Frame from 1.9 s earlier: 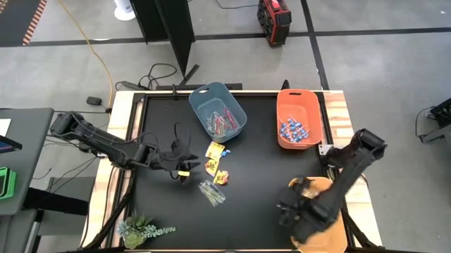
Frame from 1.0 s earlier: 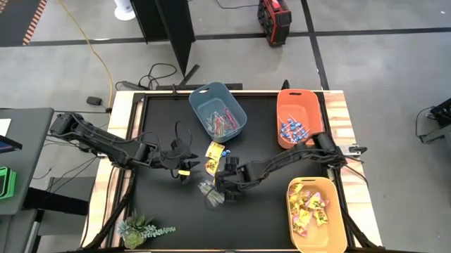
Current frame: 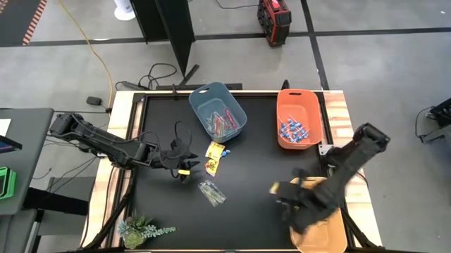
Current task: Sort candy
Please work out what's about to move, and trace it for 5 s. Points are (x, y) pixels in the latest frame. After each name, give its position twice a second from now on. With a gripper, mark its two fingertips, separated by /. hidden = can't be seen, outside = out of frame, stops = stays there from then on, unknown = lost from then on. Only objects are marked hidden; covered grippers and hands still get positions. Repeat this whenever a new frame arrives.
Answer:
yellow and pink candy packet: (276, 188) (300, 203) hidden hidden hidden (303, 202) stops
robot's left gripper: (199, 157)/(200, 162) (198, 160)/(200, 165) (204, 165)/(206, 175) (208, 162)/(211, 172) (208, 180)/(206, 191) (208, 188)/(205, 198) (207, 192)/(206, 197) (209, 196)/(208, 197) (210, 195)/(208, 203) (212, 192)/(210, 202) (211, 191)/(210, 196)
robot's right gripper: (280, 192)/(281, 191) (309, 207)/(313, 201) (283, 198)/(291, 184) (240, 197)/(243, 181) (228, 201)/(230, 186) stops

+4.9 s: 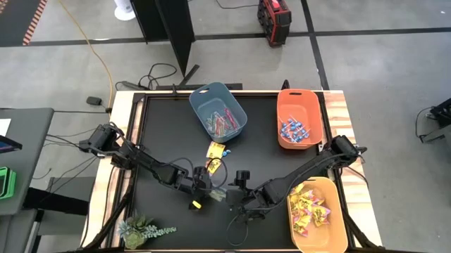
blue plastic bin: (218, 112) (218, 112) (218, 112) (218, 112) (218, 112) (218, 112) (218, 112) (218, 112) (214, 117) (203, 150) (203, 150)
yellow and pink candy packet: (211, 167) (211, 167) (211, 167) (211, 167) (211, 167) (211, 167) (211, 167) (211, 167) (211, 169) (199, 202) hidden
flat yellow candy packet: (215, 150) (215, 150) (215, 150) (215, 150) (215, 150) (215, 150) (215, 150) (215, 151) (216, 157) (206, 188) (206, 188)
blue lollipop: (225, 153) (225, 153) (225, 153) (225, 153) (225, 153) (225, 153) (225, 153) (225, 153) (225, 153) (241, 171) (241, 173)
robot's left gripper: (211, 190)/(210, 197) (211, 194)/(211, 194) (214, 189)/(214, 189) (215, 187)/(215, 187) (217, 186)/(217, 186) (220, 187)/(220, 187) (222, 161)/(222, 161) (223, 130)/(223, 130) (215, 134)/(219, 143) (216, 155)/(218, 165) (214, 175)/(213, 186)
robot's right gripper: (228, 201)/(229, 185) (228, 201)/(229, 185) (228, 201)/(229, 185) (230, 201)/(230, 186) (229, 201)/(230, 186) (230, 204)/(230, 189) (230, 205)/(230, 189) (231, 204)/(230, 189) (232, 204)/(232, 189) (233, 205)/(232, 190) (239, 209)/(237, 195)

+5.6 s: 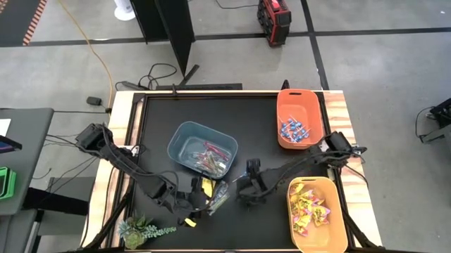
blue lollipop: (241, 176) hidden hidden hidden hidden (257, 179) (272, 158) (275, 151) (281, 138) (284, 132) (284, 132)
robot's right gripper: (250, 185)/(249, 172) (246, 181)/(244, 169) (245, 181)/(244, 176) (247, 186)/(247, 185) (251, 187)/(251, 186) (255, 181)/(255, 180) (272, 157)/(272, 156) (272, 152)/(273, 151) (276, 139)/(276, 138) (294, 123)/(298, 120) (289, 125)/(301, 117)

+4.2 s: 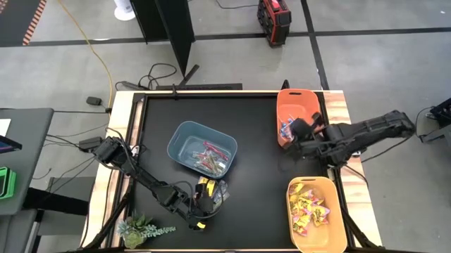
clear-wrapped green candy stick: (218, 198) (219, 198) (219, 198) (221, 197) (227, 201) (222, 177) (215, 160) stops
clear-wrapped dark candy stick: (218, 193) (218, 193) (219, 193) (220, 192) hidden (224, 214) (223, 215) (223, 214) (223, 214) (222, 213) (223, 198)
robot's left gripper: (216, 206)/(215, 215) (216, 205)/(216, 214) (215, 205)/(214, 213) (214, 202)/(214, 206) (221, 206)/(221, 206) (221, 188)/(221, 188) (206, 149)/(209, 153) (203, 164)/(207, 177) (192, 183)/(195, 195) stops
robot's right gripper: (290, 127)/(291, 126) (292, 124)/(301, 118) (286, 129)/(297, 120) (278, 139)/(288, 129) (273, 147)/(283, 135) (266, 156)/(275, 144) (257, 167)/(264, 153) (237, 206)/(236, 190) (227, 221)/(226, 207) (229, 215)/(229, 207) (226, 207)/(226, 206)

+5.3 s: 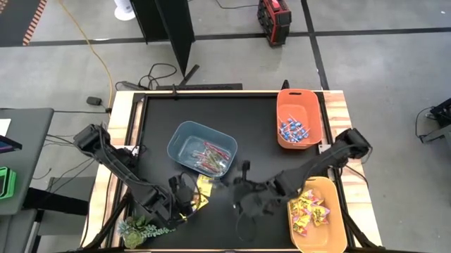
yellow and pink candy packet: (199, 202) (199, 202) (199, 202) (202, 203) (205, 204) (239, 201) (272, 199) hidden hidden (297, 207) (297, 207)
clear-wrapped dark candy stick: (224, 184) (215, 155) stops
robot's left gripper: (193, 194)/(195, 205) (194, 198)/(196, 209) (195, 198)/(197, 209) (194, 198)/(197, 208) (202, 204)/(202, 205) (240, 203)/(240, 203) (269, 199)/(269, 199) (295, 207)/(295, 207) (294, 202)/(292, 216) (284, 194)/(282, 207) (286, 196)/(285, 201)
robot's right gripper: (221, 182)/(221, 181) (216, 158)/(219, 148) (221, 180)/(224, 162) (243, 213)/(246, 194) (252, 217)/(256, 198) (256, 220)/(260, 201) (260, 219)/(266, 200) (263, 224)/(269, 205) (264, 224)/(269, 205) (271, 233)/(275, 214) (274, 236)/(278, 217)

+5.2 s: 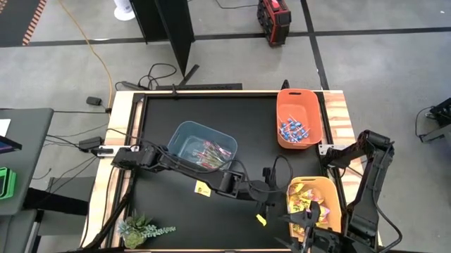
flat yellow candy packet: (204, 186) (204, 186) (204, 186) (206, 187) (213, 188) (219, 189) (217, 188) (215, 187) (230, 190) (271, 200) (295, 206)
robot's left gripper: (286, 197)/(286, 197) (262, 179)/(262, 179) (207, 192)/(207, 192) (196, 198)/(196, 199) (200, 184)/(201, 187) (215, 206)/(214, 209) (212, 201)/(212, 204) (204, 195)/(204, 199) stops
robot's right gripper: (274, 236)/(278, 217) (275, 237)/(279, 217) (255, 227)/(257, 207) (226, 222)/(223, 204) (221, 215)/(217, 198) (228, 212)/(226, 196) (224, 202)/(225, 186) (217, 195)/(220, 181) (220, 194)/(220, 191) (254, 209)/(254, 206) (316, 214)/(317, 209)

